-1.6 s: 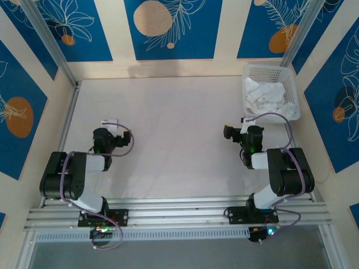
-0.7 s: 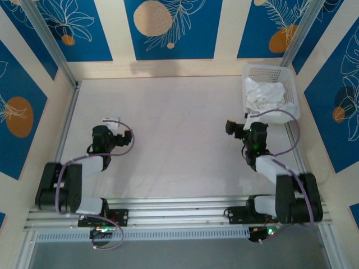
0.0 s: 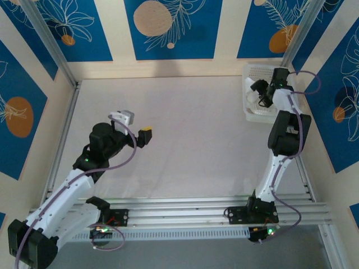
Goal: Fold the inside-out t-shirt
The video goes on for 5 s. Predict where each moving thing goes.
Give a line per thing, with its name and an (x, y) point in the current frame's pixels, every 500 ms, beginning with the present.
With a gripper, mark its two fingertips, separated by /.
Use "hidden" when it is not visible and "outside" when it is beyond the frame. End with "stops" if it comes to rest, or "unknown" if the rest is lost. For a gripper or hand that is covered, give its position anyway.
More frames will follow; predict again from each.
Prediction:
white t-shirt: (268, 100) (242, 97) (216, 94) (190, 127) (175, 146) (175, 142) (170, 138) (157, 131) (150, 127) (158, 146) (159, 146)
robot's left gripper: (131, 119)/(150, 127) (121, 128)/(141, 131) (122, 124)/(142, 125) (120, 127)/(140, 127) (138, 133)/(156, 131) (141, 142)/(141, 142) (104, 123)/(104, 123) (90, 101)/(90, 101) (100, 40)/(100, 40) (132, 94)/(144, 93) (170, 171)/(180, 179)
robot's right gripper: (254, 88)/(263, 99) (249, 62)/(249, 62) (215, 30)/(216, 30) (180, 99)/(189, 100) (200, 135)/(209, 141) (205, 122)/(205, 122) (217, 93)/(217, 93) (201, 101)/(201, 100) (206, 82)/(206, 82) (213, 118)/(222, 122) (217, 132)/(228, 135)

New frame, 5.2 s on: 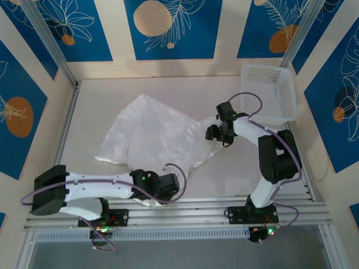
white t-shirt: (159, 146) (159, 146) (159, 146) (159, 146) (167, 138) (175, 131) (186, 124) (179, 130) (174, 136) stops
robot's left gripper: (157, 183)/(169, 193) (156, 198)/(158, 200) (146, 160)/(146, 160) (155, 189)/(167, 199) (158, 190)/(158, 190) (140, 127)/(140, 127) (124, 92)/(124, 92) (138, 64)/(138, 65) (134, 85)/(150, 85) (169, 155)/(181, 169) (173, 159)/(181, 179)
robot's right gripper: (210, 137)/(221, 139) (210, 140)/(223, 142) (203, 152)/(210, 141) (208, 163)/(210, 154) (208, 153)/(208, 153) (209, 118)/(209, 118) (239, 88)/(239, 88) (215, 60)/(217, 59) (210, 86)/(220, 84) (202, 152)/(211, 155) (203, 181)/(203, 181)

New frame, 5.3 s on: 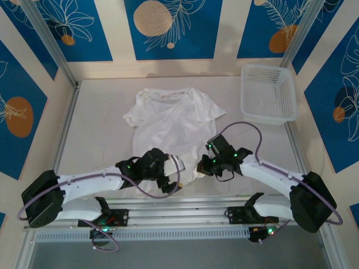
white t-shirt: (174, 135) (174, 135) (174, 134) (175, 131) (176, 129) (176, 126) (175, 120) (175, 114) (181, 110) (176, 115) (171, 128)
robot's left gripper: (174, 164)/(181, 184) (184, 157)/(191, 176) (161, 142)/(172, 150) (162, 129)/(162, 129) (163, 122)/(163, 122) (173, 120)/(173, 121) (184, 98)/(184, 98) (193, 84)/(194, 84) (205, 92)/(205, 92) (207, 99)/(207, 100) (206, 108)/(206, 108)
robot's right gripper: (198, 170)/(198, 170) (196, 154)/(196, 154) (215, 140)/(215, 140) (201, 144)/(208, 142) (166, 149)/(166, 148) (189, 111)/(189, 111) (168, 130)/(168, 130) (162, 129)/(162, 129) (163, 115)/(163, 115) (163, 130)/(179, 123) (163, 145)/(174, 136)

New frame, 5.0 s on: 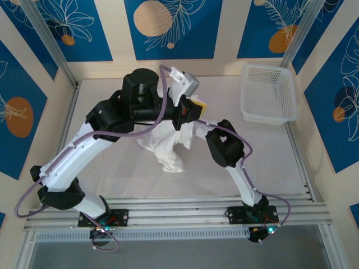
white t-shirt: (171, 128) (180, 133) (192, 141) (191, 145) (200, 122) (218, 132) (217, 148) (213, 148) (197, 148) (182, 147) (172, 147)
robot's left gripper: (206, 108)/(206, 108) (165, 86)/(165, 86) (148, 133)/(150, 133) (168, 115)/(179, 120) (159, 150)/(168, 150) (139, 127)/(152, 126) (179, 131)/(191, 134) (194, 131)/(202, 133) (181, 126)/(181, 126) (155, 125)/(155, 125) (152, 127)/(152, 127)
robot's right gripper: (163, 145)/(175, 136) (174, 150)/(174, 150) (186, 117)/(186, 117) (189, 116)/(189, 116) (214, 85)/(215, 85) (213, 116)/(213, 116) (222, 148)/(229, 150) (210, 147)/(222, 150) (209, 151)/(209, 151) (212, 152)/(220, 153) (175, 136)/(182, 131)

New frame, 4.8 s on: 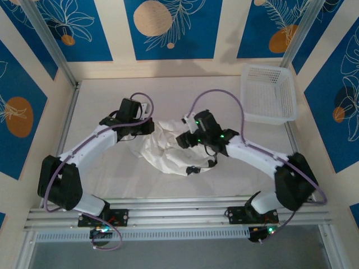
robot's left gripper: (153, 127)/(153, 127) (147, 129)/(147, 129) (145, 133)/(152, 134) (168, 140)/(177, 142) (174, 128)/(174, 128) (173, 131)/(173, 131) (167, 112)/(167, 112) (163, 114)/(163, 114) (144, 113)/(152, 115) (148, 137)/(162, 143) (170, 126)/(170, 126)
robot's right gripper: (180, 137)/(192, 129) (179, 130)/(179, 130) (183, 121)/(183, 121) (180, 122)/(180, 122) (199, 117)/(201, 119) (181, 135)/(190, 129) (171, 139)/(176, 134) (160, 140)/(173, 125) (173, 128)/(173, 128) (178, 126)/(178, 126) (191, 117)/(191, 117)

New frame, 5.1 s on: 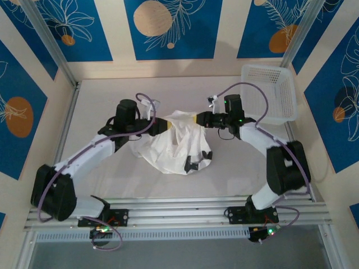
robot's left gripper: (171, 124)/(171, 124) (167, 130)/(167, 130) (164, 128)/(164, 128) (147, 130)/(156, 132) (164, 139)/(172, 138) (174, 131)/(174, 131) (172, 130)/(172, 130) (169, 131)/(169, 131) (161, 128)/(170, 130) (151, 141)/(163, 143) (167, 136)/(167, 136)
robot's right gripper: (194, 119)/(195, 119) (183, 131)/(190, 127) (173, 141)/(173, 141) (177, 136)/(177, 136) (177, 134)/(177, 134) (193, 137)/(195, 137) (183, 144)/(190, 132) (183, 142)/(183, 142) (181, 139)/(181, 139) (180, 138)/(180, 138) (190, 136)/(190, 136)

